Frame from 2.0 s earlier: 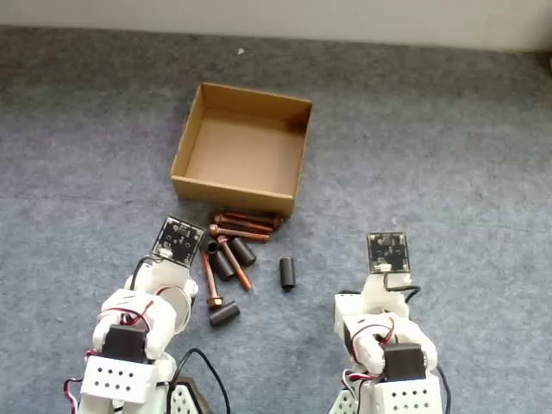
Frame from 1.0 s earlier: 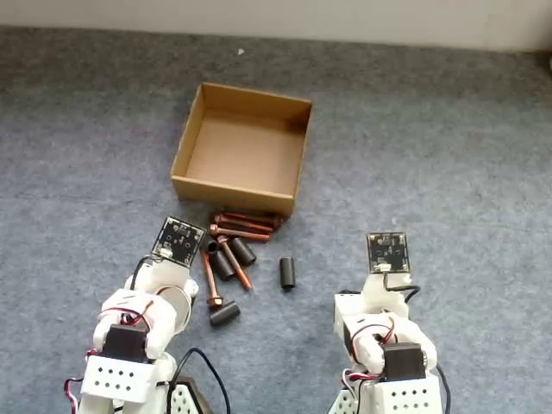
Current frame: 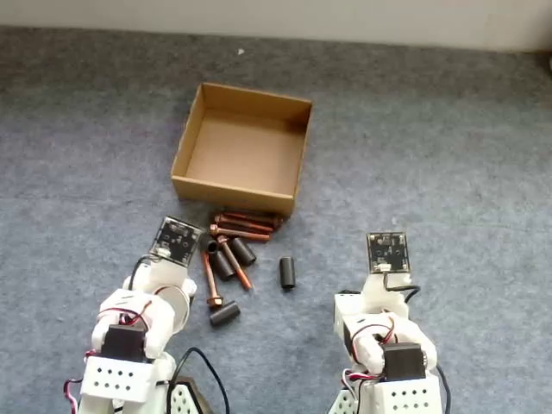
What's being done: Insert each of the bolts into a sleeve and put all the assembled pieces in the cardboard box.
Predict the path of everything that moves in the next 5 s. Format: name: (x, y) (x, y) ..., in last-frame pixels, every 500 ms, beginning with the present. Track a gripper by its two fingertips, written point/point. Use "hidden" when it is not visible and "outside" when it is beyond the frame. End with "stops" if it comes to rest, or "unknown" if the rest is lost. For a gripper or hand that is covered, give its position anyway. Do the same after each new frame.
left gripper: (170, 278)/(177, 279) (155, 276)/(162, 278) (140, 275)/(147, 276) (140, 275)/(147, 276) (140, 275)/(147, 276) (140, 275)/(147, 276) (140, 275)/(147, 276) (140, 275)/(147, 276) (140, 275)/(147, 276) (139, 276)/(146, 277) (150, 272)/(162, 275)
right gripper: (362, 294)/(369, 293) (356, 284)/(363, 282) (349, 273)/(356, 271) (329, 262)/(340, 258) (285, 263)/(307, 256) (286, 267)/(309, 259) (287, 270)/(310, 261) (287, 275)/(308, 267) (292, 276)/(308, 271) (320, 259)/(337, 255) (334, 249)/(350, 246)

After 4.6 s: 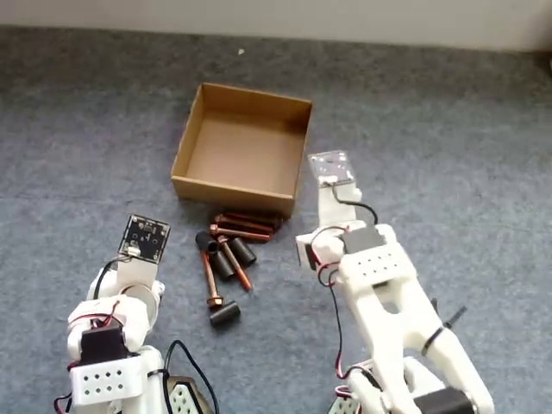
copper bolt: (210, 279) (210, 279) (210, 279) (207, 280) (188, 282) (169, 284) (163, 284) (159, 284) (156, 283) (152, 274) (149, 263)
left gripper: (139, 276)/(146, 278) (153, 271)/(166, 274) (168, 266)/(186, 270) (177, 263)/(200, 267) (166, 265)/(188, 269) (155, 268)/(177, 270) (152, 268)/(171, 271) (151, 268)/(167, 270) (150, 268)/(164, 270) (143, 264)/(154, 262) (134, 260)/(143, 252)
right gripper: (326, 255)/(342, 252) (336, 248)/(352, 245) (345, 241)/(362, 238) (353, 235)/(370, 233) stops

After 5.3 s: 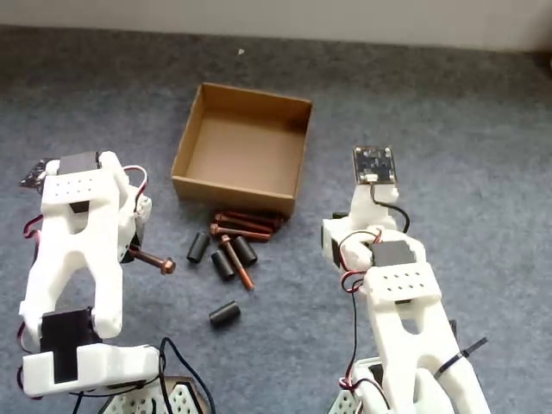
copper bolt: (147, 257) (145, 268) (145, 268) (145, 268) (145, 268) (145, 268) (147, 267) (146, 269) hidden hidden hidden
left gripper: (129, 257)/(136, 246) (126, 260)/(154, 228) (120, 260)/(163, 238) (107, 244)/(141, 263) (112, 240)/(129, 281) (129, 249)/(135, 292) (150, 258)/(154, 290) (153, 267)/(150, 279) (158, 244)/(158, 257) (161, 225)/(163, 235) (159, 209)/(167, 214)
right gripper: (353, 235)/(370, 233) (353, 235)/(370, 233) (353, 235)/(370, 233) (353, 235)/(370, 233) (357, 234)/(374, 232) (373, 231)/(391, 232) (373, 231)/(391, 232) (373, 231)/(391, 232) (373, 228)/(391, 229) (371, 224)/(388, 225) (363, 218)/(383, 219)

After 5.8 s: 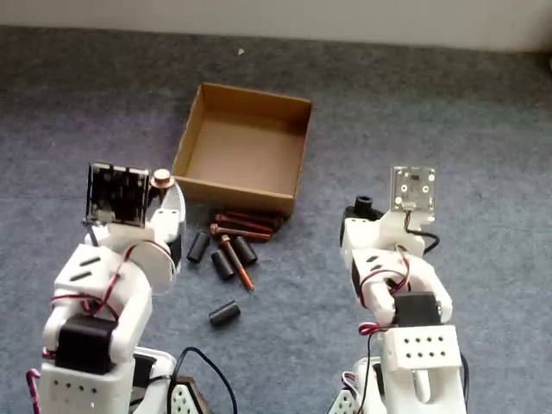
black sleeve: (363, 208) (308, 213) (263, 229) (249, 235) (250, 234) (250, 234) (251, 234) (255, 233) (260, 232) (266, 228) (289, 217)
copper bolt: (164, 191) (196, 193) (202, 192) (207, 192) (217, 197) (232, 208) (239, 216) (248, 222) (257, 227) (266, 226) (289, 215)
left gripper: (156, 184)/(172, 180) (180, 181)/(202, 180) (183, 181)/(208, 179) (187, 180)/(211, 178) (199, 184)/(222, 183) (215, 192)/(238, 193) (223, 202)/(245, 204) (231, 210)/(259, 220) (240, 218)/(274, 235) (233, 214)/(271, 233) (176, 198)/(204, 205)
right gripper: (352, 209)/(373, 210) (295, 215)/(318, 210) (250, 232)/(272, 219) (236, 237)/(255, 221) (237, 235)/(254, 219) (237, 235)/(254, 219) (238, 235)/(254, 220) (243, 233)/(260, 216) (249, 231)/(266, 213) (256, 228)/(274, 210) (277, 216)/(299, 203)

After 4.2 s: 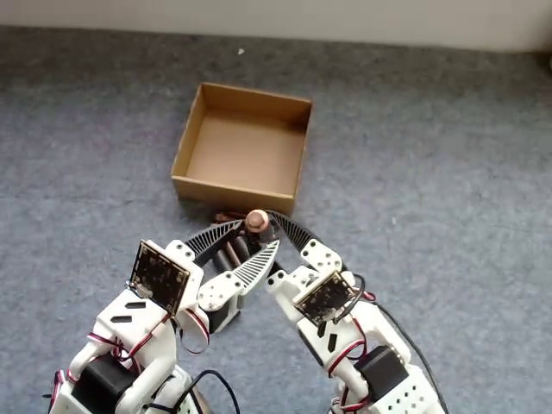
black sleeve: (261, 232) (269, 226) (303, 211) (303, 211) (296, 187) (274, 157) (263, 153) hidden hidden (290, 167) (290, 167)
copper bolt: (260, 229) (269, 224) (303, 210) (303, 210) (296, 185) (274, 156) (263, 154) hidden hidden (290, 170) (290, 170)
left gripper: (243, 221)/(279, 241) (227, 209)/(265, 228) (142, 191)/(163, 190) (143, 219)/(157, 216) (143, 229)/(154, 227) (139, 228)/(150, 226) (136, 228)/(147, 225) (136, 228)/(147, 225) (131, 228)/(142, 225) stops
right gripper: (251, 230)/(268, 211) (259, 227)/(278, 209) (289, 210)/(313, 199) (289, 210)/(314, 199) (282, 186)/(307, 178) (263, 160)/(284, 152) (254, 157)/(274, 150) (257, 166)/(285, 155) (257, 186)/(283, 173) (235, 244)/(257, 229) (238, 255)/(258, 241)

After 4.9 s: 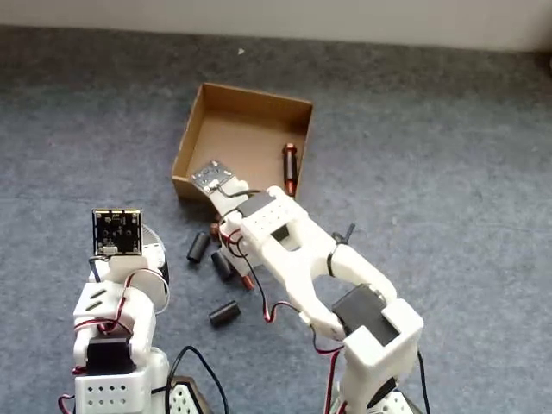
left gripper: (131, 228)/(142, 225) (131, 228)/(142, 225) (130, 227)/(142, 225) (141, 224)/(154, 223) (173, 219)/(185, 220) (190, 220)/(209, 221) (201, 232)/(220, 225) (210, 241)/(227, 226) (216, 243)/(233, 227) (214, 246)/(230, 227) (209, 249)/(226, 226)
right gripper: (237, 257)/(257, 242) (243, 247)/(259, 234) (262, 239)/(277, 230) (302, 235)/(319, 230) (313, 227)/(330, 223) (319, 225)/(336, 221) stops

